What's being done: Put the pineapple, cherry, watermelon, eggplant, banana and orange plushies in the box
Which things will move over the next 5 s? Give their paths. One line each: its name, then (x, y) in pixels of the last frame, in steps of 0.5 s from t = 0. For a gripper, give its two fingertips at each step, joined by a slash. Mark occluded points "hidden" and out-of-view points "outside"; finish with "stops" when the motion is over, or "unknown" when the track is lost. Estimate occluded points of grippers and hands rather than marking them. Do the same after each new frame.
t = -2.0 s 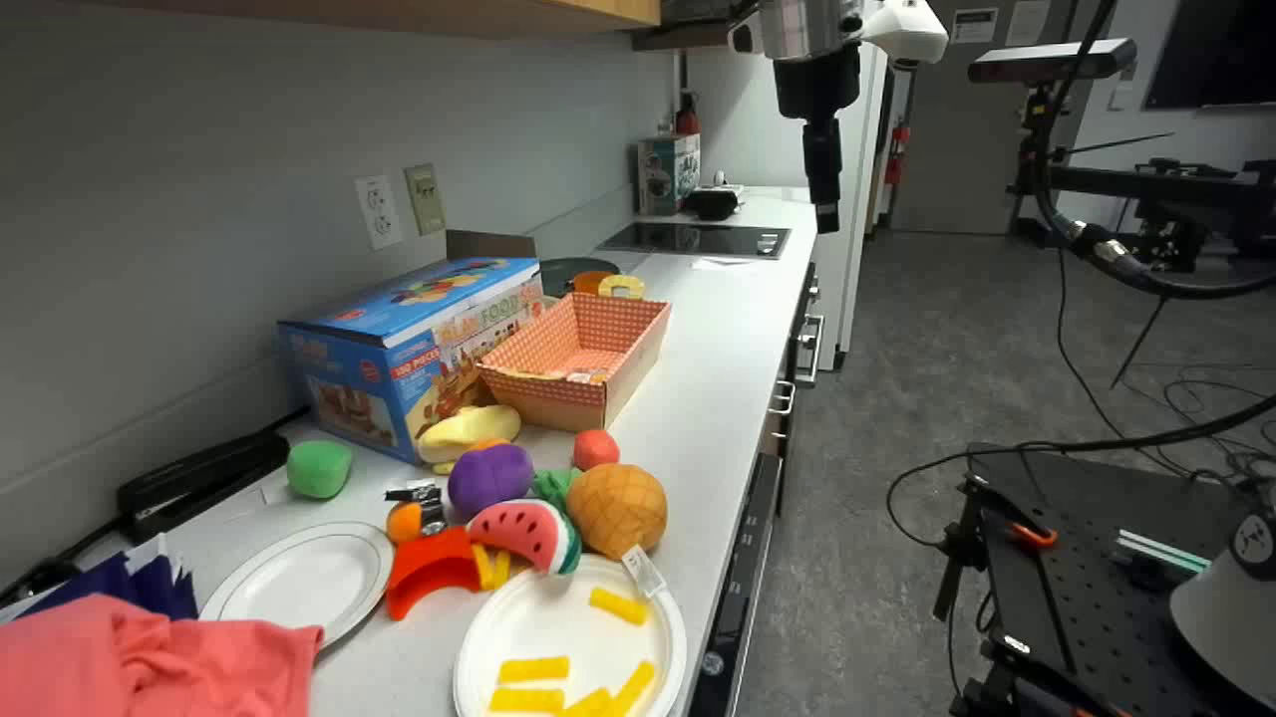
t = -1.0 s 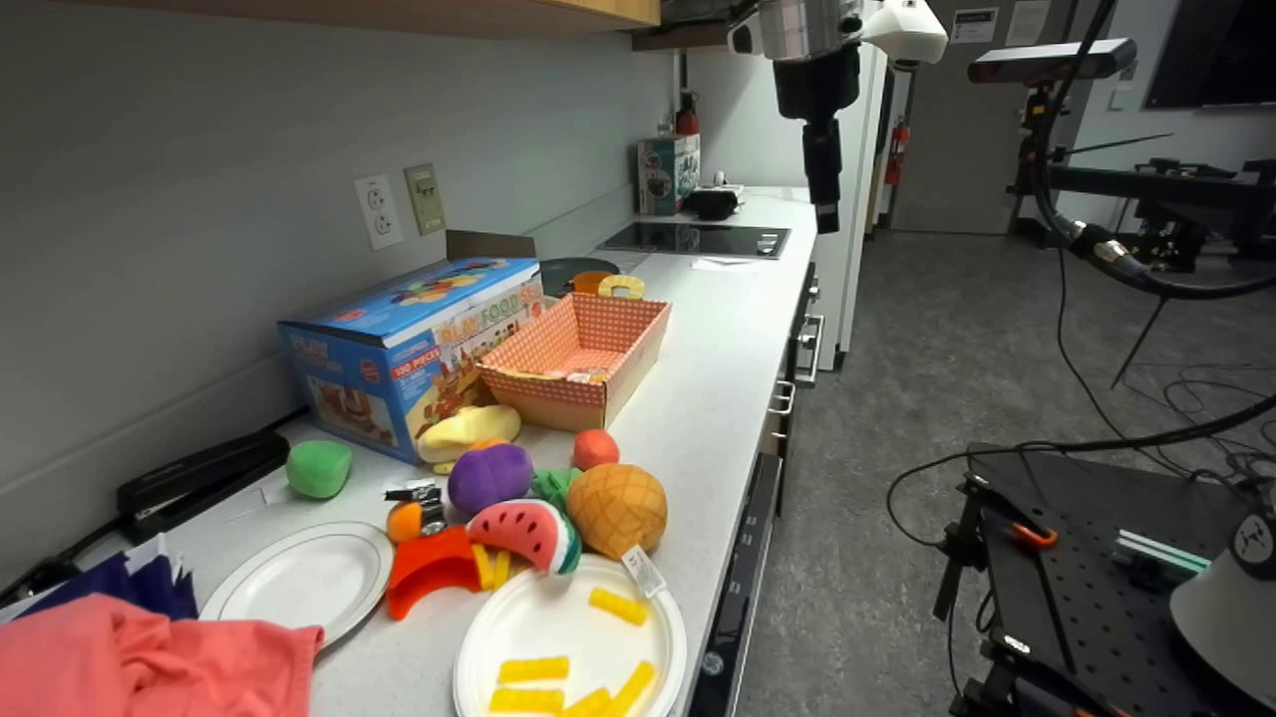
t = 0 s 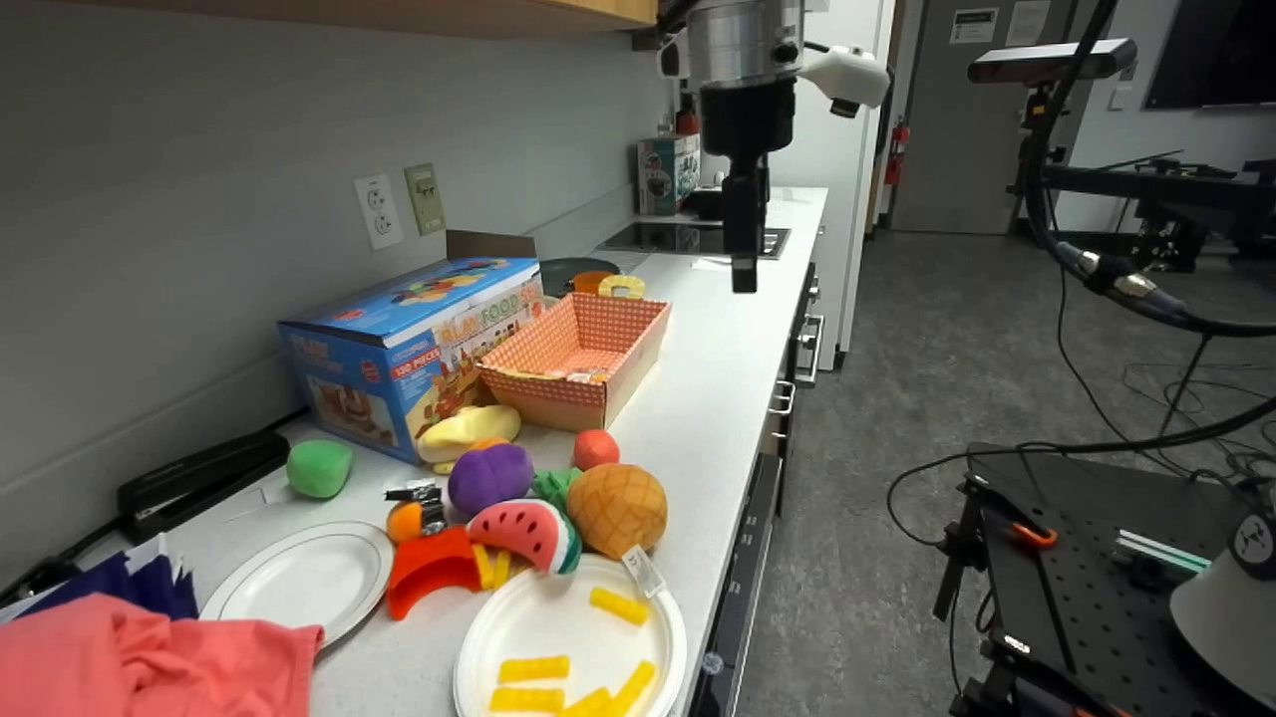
pineapple plushie: (608, 508) (608, 508) (608, 508) (611, 508) (618, 506) (616, 479) (622, 380) (618, 324) (604, 317) (592, 321) (583, 339)
gripper: (754, 249)/(746, 286) (652, 343)/(625, 387) (621, 422)/(584, 469) (617, 470)/(576, 521) (630, 478)/(595, 519) (619, 479)/(606, 494) (628, 371)/(622, 378) (636, 293)/(629, 297) (611, 293)/(601, 297) (587, 323)/(575, 327) (588, 299)/(549, 314)

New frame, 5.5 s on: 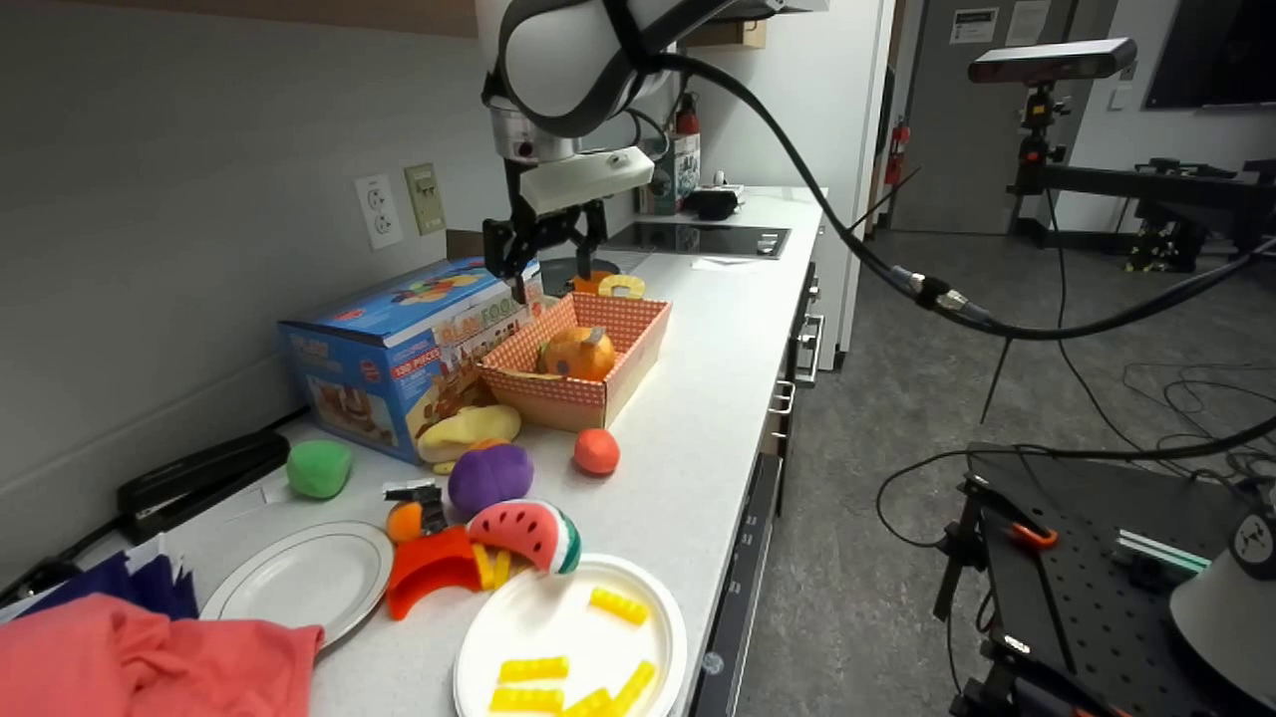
red cherry plushie: (596, 452) (596, 452) (596, 452) (596, 452) (596, 452) (596, 452) (597, 452) (596, 439) (587, 373) (571, 318) (547, 335)
gripper: (583, 276)/(524, 298) (580, 283)/(521, 309) (611, 325)/(554, 361) (611, 325)/(555, 361) (634, 367)/(583, 408) (630, 415)/(580, 458) (618, 435)/(574, 471) (606, 442)/(589, 455) (606, 373)/(597, 380) (574, 314)/(564, 319) (546, 331)/(536, 335)

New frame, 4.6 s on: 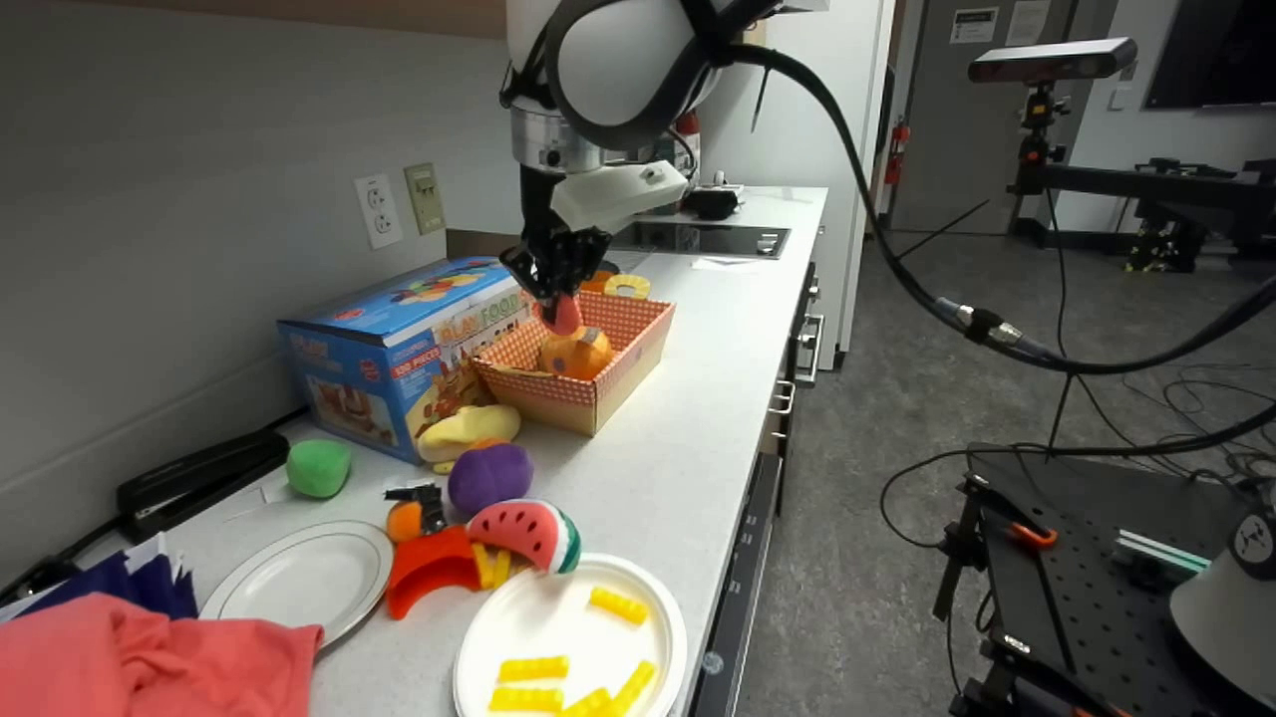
red cherry plushie: (562, 315) (544, 338) (546, 337) hidden hidden hidden hidden hidden hidden hidden hidden
watermelon slice plushie: (528, 534) (528, 534) (528, 534) (528, 534) (528, 534) (528, 534) (528, 534) (529, 534) (531, 532) (533, 504) (537, 417)
purple eggplant plushie: (490, 480) (490, 480) (490, 480) (490, 480) (490, 480) (490, 480) (490, 480) (490, 480) (491, 479) (494, 468) (517, 462)
gripper: (565, 314)/(555, 318) (548, 334)/(538, 338) (555, 328)/(522, 340) (534, 284)/(466, 303) (548, 358)/(484, 389) (610, 450)/(567, 501) (582, 475)/(540, 531) (559, 482)/(508, 531) (552, 497)/(513, 532) (534, 500)/(524, 508) (542, 407)/(536, 410)

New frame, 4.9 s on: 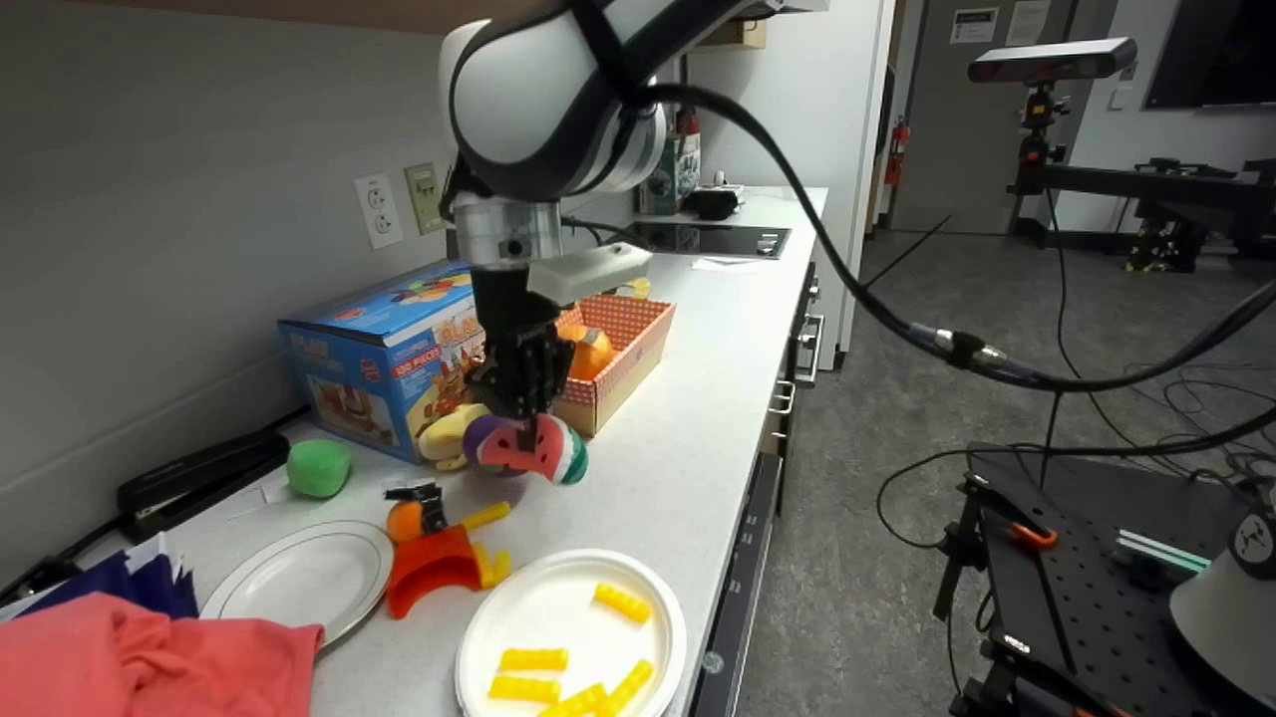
watermelon slice plushie: (536, 448) (540, 333) (540, 338) (540, 352) (542, 361) (542, 361) (542, 361) hidden hidden hidden (542, 361)
purple eggplant plushie: (500, 444) (562, 509) (563, 513) (560, 512) (558, 512) (558, 512) (558, 512) (555, 512) (546, 512) (539, 496) (542, 381)
gripper: (540, 443)/(534, 447) (546, 325)/(540, 328) (564, 304)/(558, 306) (587, 312)/(552, 326) (570, 288)/(508, 309) (565, 363)/(502, 397) (595, 422)/(544, 467) (584, 469)/(538, 522) (570, 489)/(530, 536) (551, 490)/(534, 510) (552, 387)/(539, 397)

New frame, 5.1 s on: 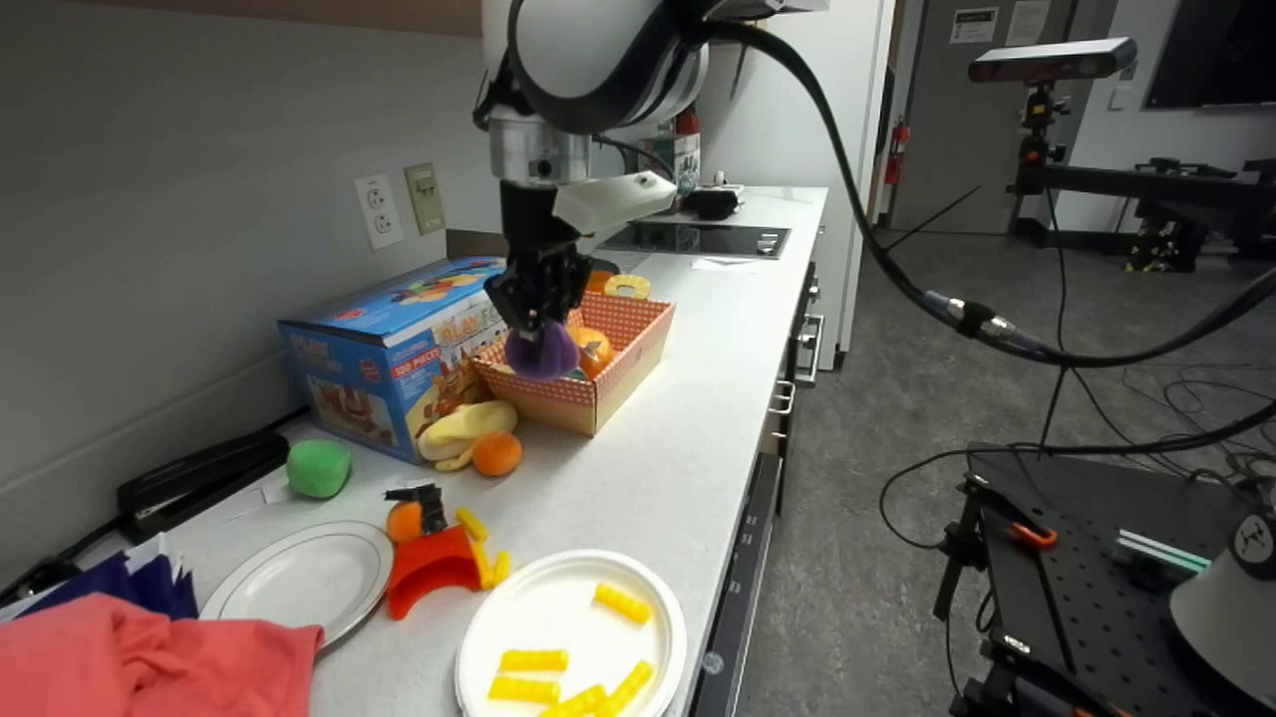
purple eggplant plushie: (542, 351) (559, 306) (569, 308) (553, 313) (614, 343) stops
gripper: (553, 349)/(539, 357) (569, 303)/(555, 307) (593, 302)/(552, 311) (575, 282)/(515, 291) (528, 318)/(464, 339) (514, 346)/(461, 384) (518, 346)/(477, 390) (511, 340)/(477, 389) (472, 354)/(447, 414) (449, 368)/(429, 428) (462, 391)/(444, 447)

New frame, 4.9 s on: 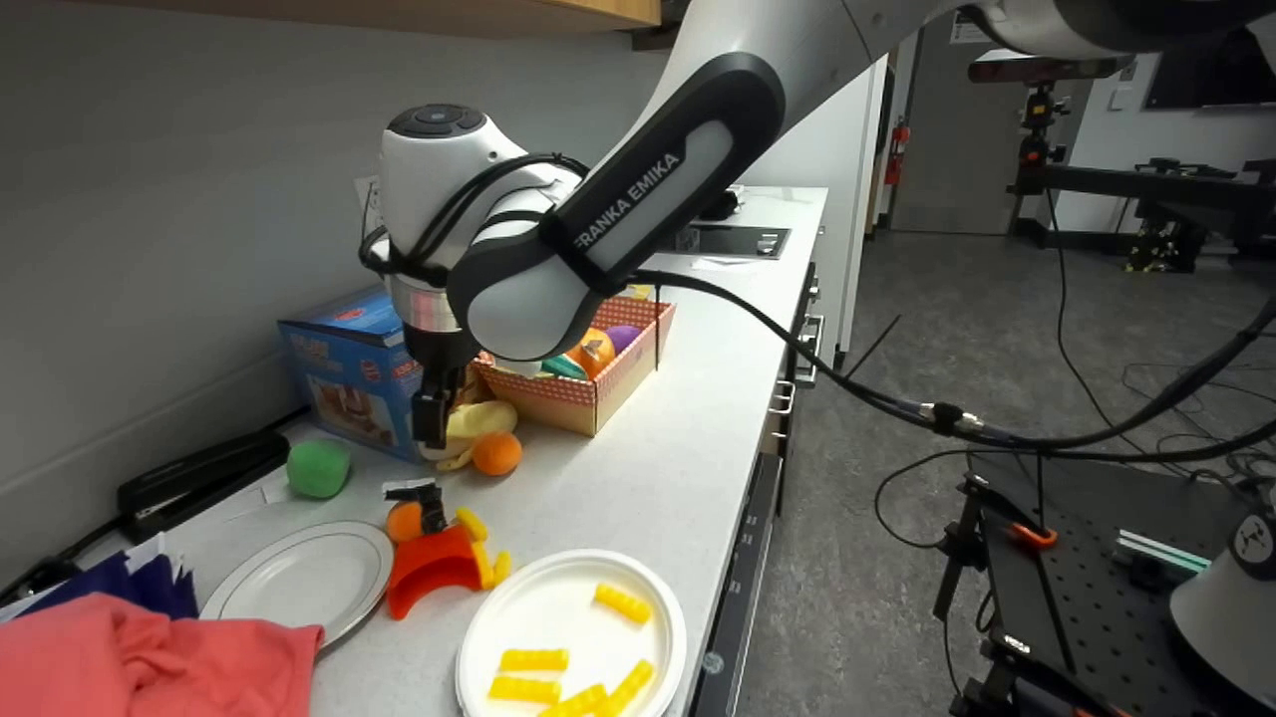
pineapple plushie: (574, 356) (574, 356) (574, 356) (574, 356) (574, 356) (574, 356) (599, 343) (610, 337) stops
watermelon slice plushie: (542, 361) (542, 361) (542, 361) (542, 361) (542, 361) (542, 361) (569, 354) stops
purple eggplant plushie: (616, 343) (616, 343) (616, 343) (616, 343) (616, 343) (616, 343) (636, 331) stops
yellow banana plushie: (467, 432) (467, 432) (461, 438) (447, 440) (433, 380) (483, 338) (541, 317) (563, 312) (561, 317) stops
gripper: (455, 385)/(437, 441) (472, 400)/(455, 454) (467, 426)/(453, 468) (451, 439)/(447, 452) (433, 379)/(431, 385) (483, 334)/(480, 339) (549, 314)/(545, 319) (570, 298)/(551, 319) (551, 268)/(514, 308) (493, 318)/(454, 365) (479, 378)/(441, 426)

